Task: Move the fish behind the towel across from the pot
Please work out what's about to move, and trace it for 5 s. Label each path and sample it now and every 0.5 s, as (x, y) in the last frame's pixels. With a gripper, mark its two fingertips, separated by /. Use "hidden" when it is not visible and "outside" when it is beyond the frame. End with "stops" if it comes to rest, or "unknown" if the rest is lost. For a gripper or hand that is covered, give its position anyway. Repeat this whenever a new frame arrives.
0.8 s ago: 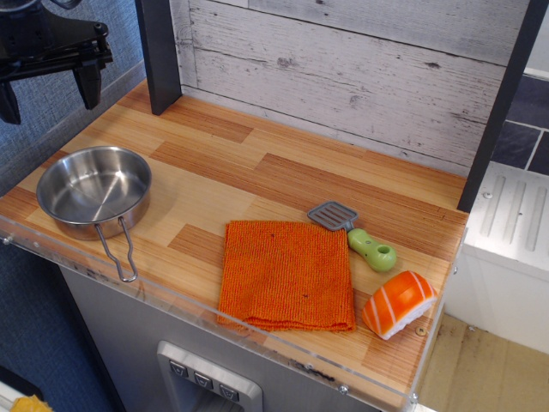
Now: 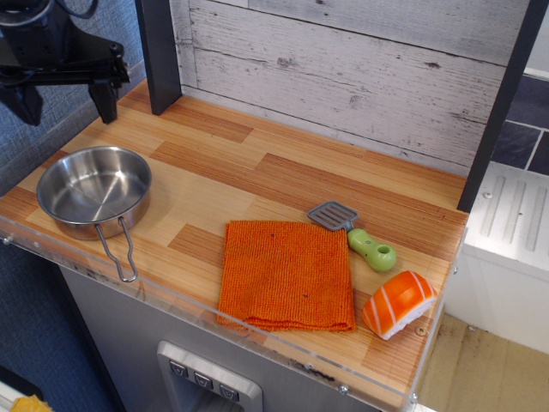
orange salmon sushi toy: (400, 305) (400, 305) (400, 305) (400, 305) (400, 305) (398, 303) (389, 294) (373, 271) (330, 174) (288, 124) (265, 142)
black robot gripper: (32, 124)/(109, 121) (105, 136)/(164, 159) (193, 155)/(240, 197) (263, 218)/(317, 265) (317, 268)/(375, 319) (344, 292)/(397, 343) (352, 294)/(387, 329) (336, 270)/(372, 304) (296, 174)/(332, 201) (258, 127)/(293, 147) (236, 142)/(272, 161)

